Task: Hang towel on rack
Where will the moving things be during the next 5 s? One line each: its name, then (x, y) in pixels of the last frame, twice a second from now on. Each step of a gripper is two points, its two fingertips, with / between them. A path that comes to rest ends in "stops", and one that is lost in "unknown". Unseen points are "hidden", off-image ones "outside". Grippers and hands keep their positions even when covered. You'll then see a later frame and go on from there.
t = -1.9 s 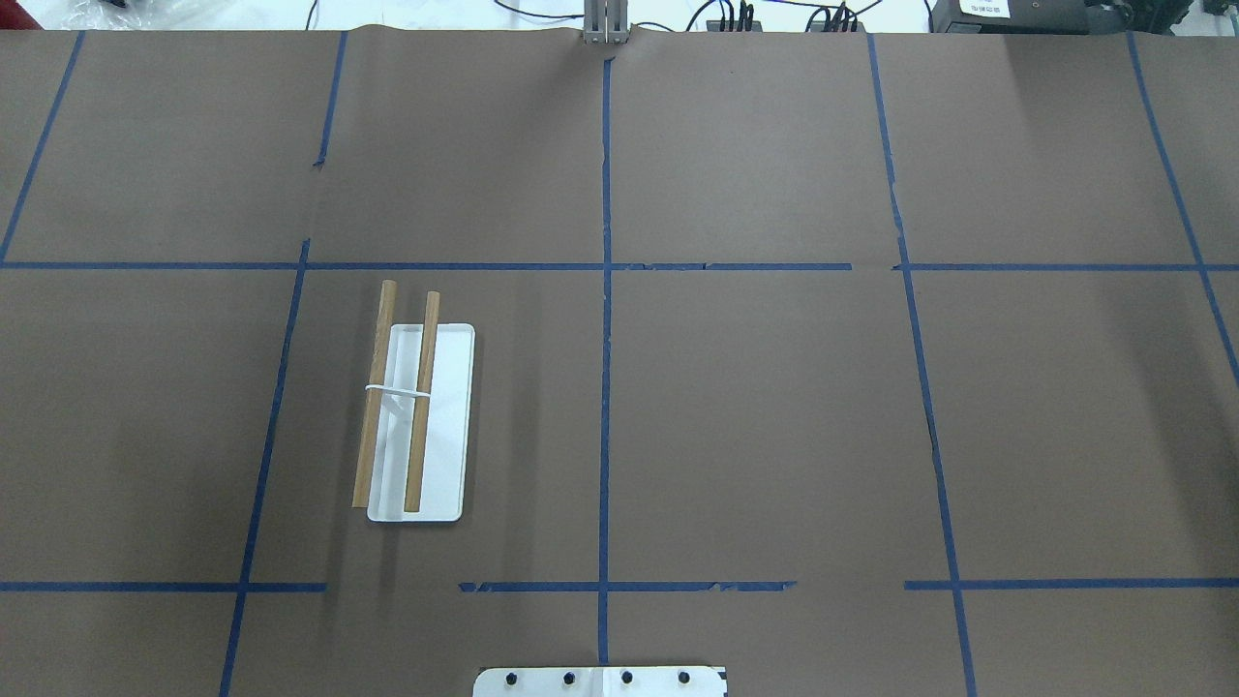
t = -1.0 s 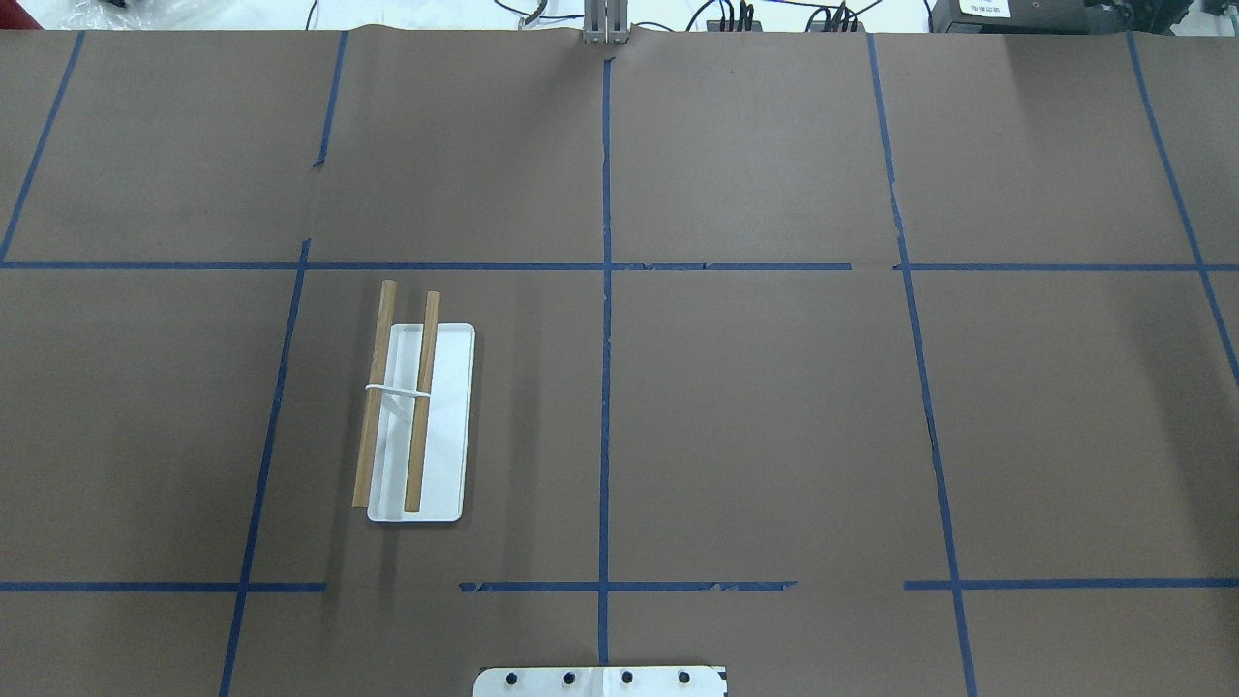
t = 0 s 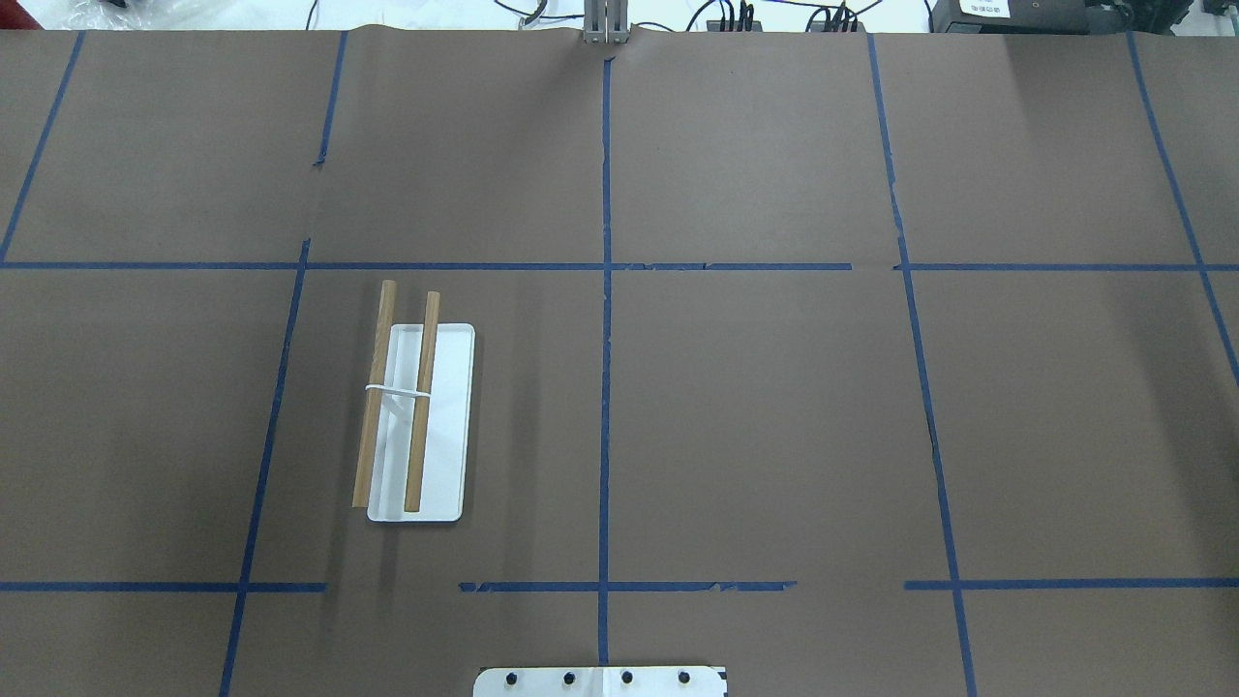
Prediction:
purple towel: hidden hidden hidden hidden hidden hidden hidden (1208, 273) (1168, 286) (949, 247) (818, 272)
robot's left gripper: outside outside outside outside outside outside outside outside outside outside (80, 120)/(159, 94)
robot's right gripper: outside outside outside outside outside outside outside outside outside (1026, 170)/(1027, 170) (856, 199)/(857, 199)

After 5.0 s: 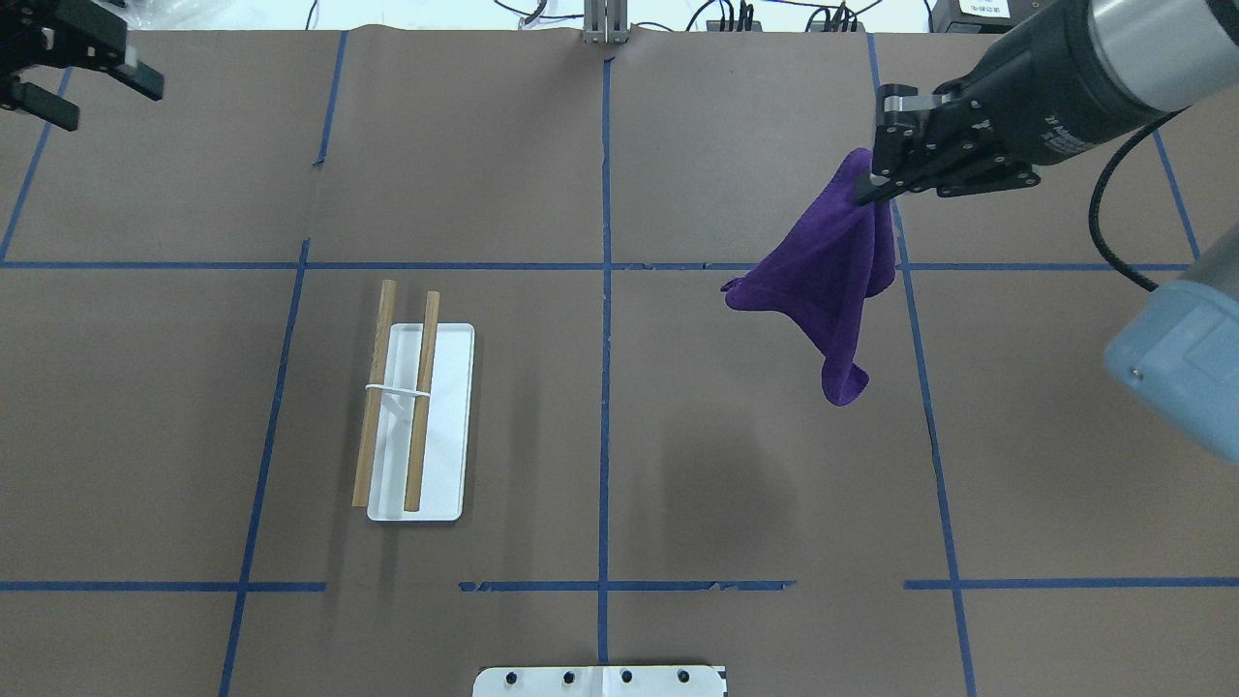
purple towel: (823, 271) (724, 301) (679, 337) (661, 352) (643, 357) (644, 360) (646, 360) (641, 351) (601, 357) (527, 366) (465, 378)
robot's left gripper: (70, 119)/(149, 94) (277, 191)/(361, 147) (456, 258)/(548, 202) (549, 273)/(643, 212) (581, 288)/(672, 232) (629, 296)/(668, 273) (650, 286)/(652, 285) (649, 286)/(651, 284) (613, 299)/(615, 298) (517, 311)/(518, 310) (417, 338)/(419, 337)
robot's right gripper: (861, 197)/(863, 198) (742, 241)/(744, 241) (678, 278)/(680, 278) (659, 292)/(661, 292) (645, 299)/(647, 299) (643, 304)/(644, 304) (643, 306)/(645, 306) (639, 296)/(667, 293) (673, 287)/(772, 278) (763, 284)/(858, 279) (799, 283)/(892, 278)

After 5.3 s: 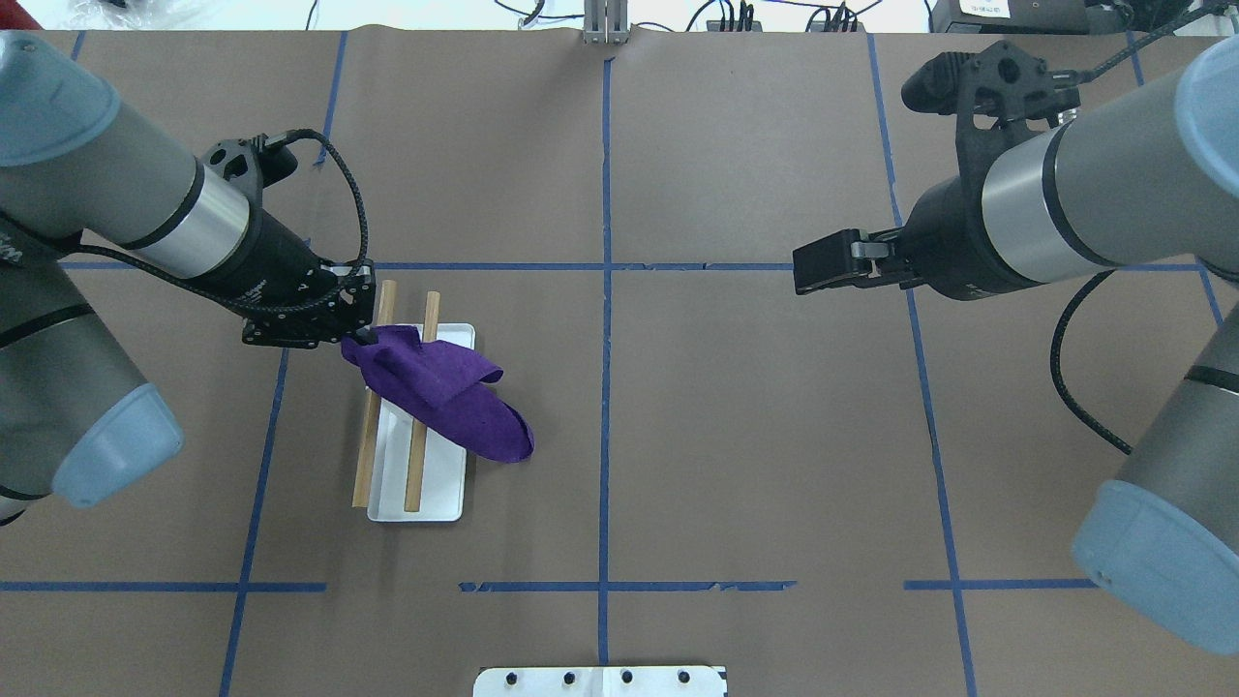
purple towel: (439, 389) (413, 375) (398, 363) (402, 363) (411, 367) stops
robot's left gripper: (373, 344)/(374, 343) (297, 333)/(298, 332) (290, 333)/(291, 333) (277, 330)/(292, 326) (230, 325)/(303, 307) (168, 274)/(246, 271) outside/(64, 228) outside outside outside outside
robot's right gripper: (799, 283)/(892, 279) (799, 283)/(891, 279) (799, 282)/(892, 277) (800, 281)/(892, 276) (804, 275)/(897, 271) (911, 254)/(1003, 247) (1108, 240)/(1194, 222) outside outside outside outside

